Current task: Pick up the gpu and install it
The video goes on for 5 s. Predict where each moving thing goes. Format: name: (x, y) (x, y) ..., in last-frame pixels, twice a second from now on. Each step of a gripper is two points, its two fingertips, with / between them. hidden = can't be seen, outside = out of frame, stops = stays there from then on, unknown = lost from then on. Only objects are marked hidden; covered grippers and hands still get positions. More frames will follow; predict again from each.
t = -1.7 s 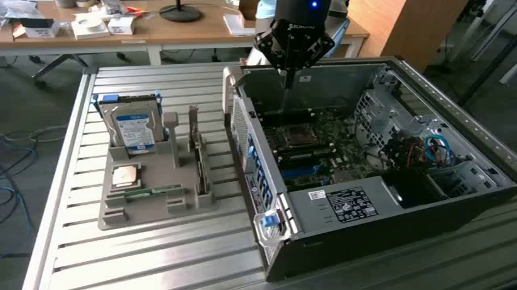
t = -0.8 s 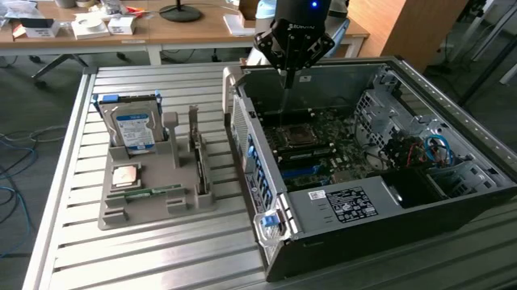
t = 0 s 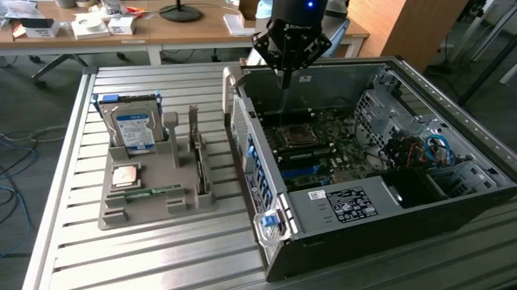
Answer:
gripper: (284, 85)/(284, 85) (278, 86)/(278, 86) (271, 87)/(271, 87) (264, 88)/(264, 88) (256, 89)/(256, 89) (249, 90)/(248, 90) (241, 91)/(241, 91) (234, 92)/(234, 92) (229, 93)/(228, 93) (224, 94)/(224, 94) (223, 94)/(223, 94)

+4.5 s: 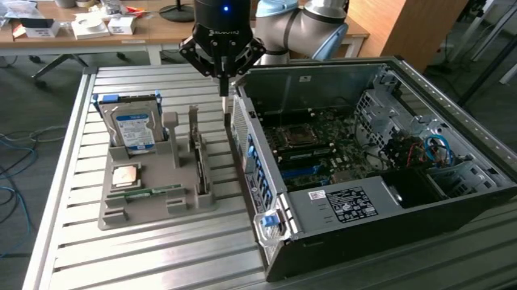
gripper: (224, 94)/(224, 94) (223, 94)/(223, 94) (222, 94)/(222, 94) (219, 95)/(219, 95) (215, 95)/(214, 95) (209, 96)/(209, 96) (204, 96)/(204, 96) (199, 97)/(199, 97) (197, 97)/(196, 97) stops

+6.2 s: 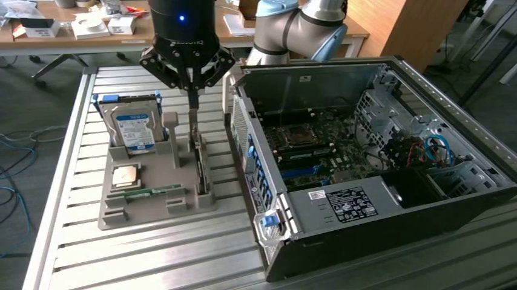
gripper: (196, 107)/(195, 107) (193, 107)/(192, 107) (192, 107)/(192, 107) (192, 107)/(192, 107) (192, 107)/(192, 107) (193, 107)/(192, 107) (193, 107)/(192, 107) (193, 107)/(192, 107) (197, 107)/(188, 108) (201, 107)/(184, 108) (201, 110)/(185, 111)

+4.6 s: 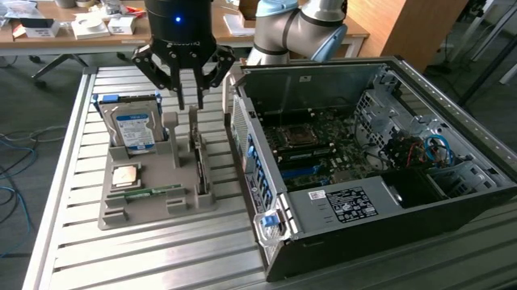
gripper: (201, 107)/(184, 108) (201, 111)/(185, 112) (202, 115)/(186, 116) (202, 119)/(186, 120) (202, 123)/(187, 124) (203, 127)/(187, 127) (203, 130)/(188, 131) (203, 134)/(188, 135) stops

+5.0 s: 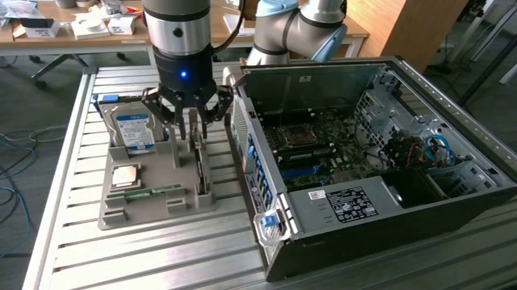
gripper: (205, 136)/(186, 137) (206, 139)/(187, 140) (206, 142)/(187, 144) (207, 143)/(189, 144) (209, 144)/(191, 145) (209, 147)/(191, 149) (210, 150)/(192, 152) (210, 153)/(192, 154) stops

